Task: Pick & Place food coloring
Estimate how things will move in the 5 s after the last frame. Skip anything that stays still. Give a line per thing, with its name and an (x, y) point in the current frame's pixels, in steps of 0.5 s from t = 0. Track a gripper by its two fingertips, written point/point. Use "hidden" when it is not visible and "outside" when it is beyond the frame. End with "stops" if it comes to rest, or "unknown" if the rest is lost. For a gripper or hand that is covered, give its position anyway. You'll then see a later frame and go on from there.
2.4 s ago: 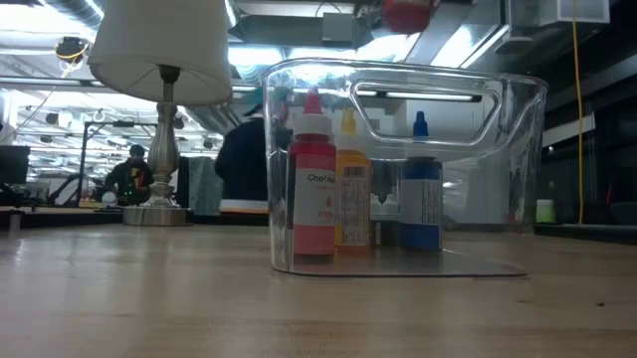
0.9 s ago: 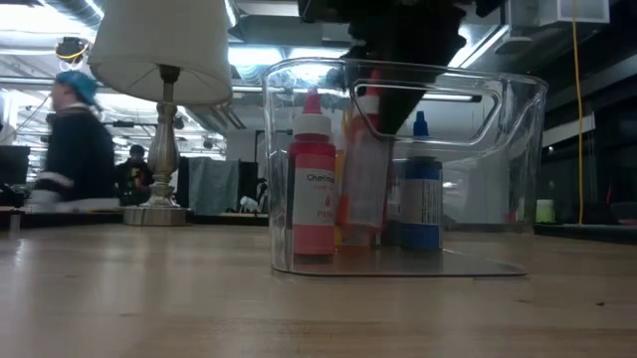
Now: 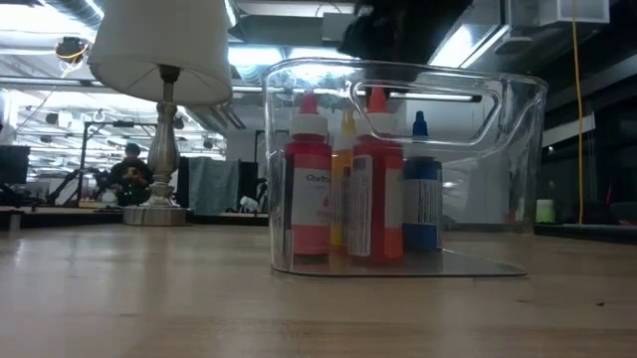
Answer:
violet food coloring bottle: hidden hidden hidden hidden hidden hidden hidden hidden (489, 18) (468, 47) (450, 97)
robot's right gripper: (398, 90)/(374, 108) outside outside outside outside outside outside outside outside outside/(457, 34) (474, 51)/(443, 80)

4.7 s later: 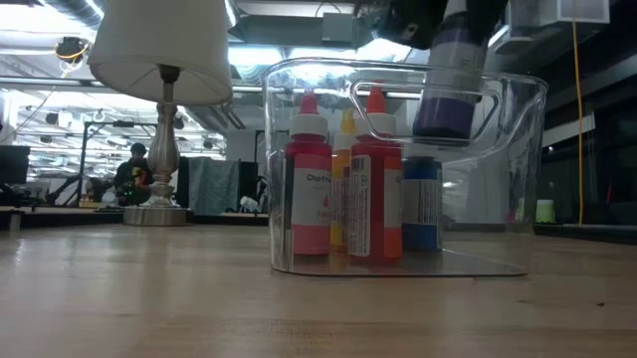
violet food coloring bottle: (454, 66) (450, 118) (454, 165) (457, 185) stops
robot's left gripper: outside outside outside outside outside outside (171, 21)/(171, 21) (152, 28)/(152, 28) (168, 87)/(168, 87) stops
robot's right gripper: (478, 24)/(448, 56) (477, 71)/(444, 98) (473, 125)/(440, 145) (483, 119)/(437, 149) (426, 11)/(413, 24) (465, 11)/(465, 11) (456, 8)/(456, 9) (457, 11)/(457, 12) (461, 26)/(461, 28) (504, 12)/(503, 12) (514, 33)/(514, 33)

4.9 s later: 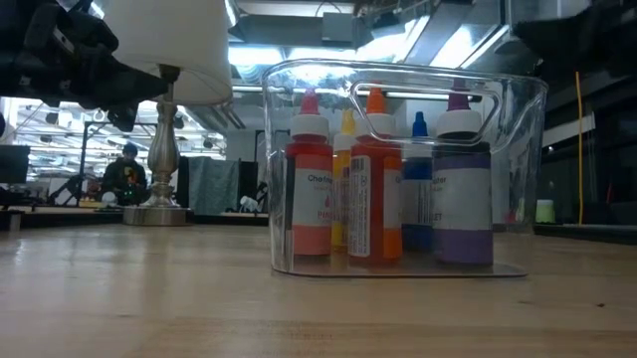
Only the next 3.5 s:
robot's right gripper: (518, 19)/(518, 19) (511, 84)/(511, 84) (501, 133)/(499, 133) (501, 134)/(500, 134) (506, 86)/(505, 87) stops

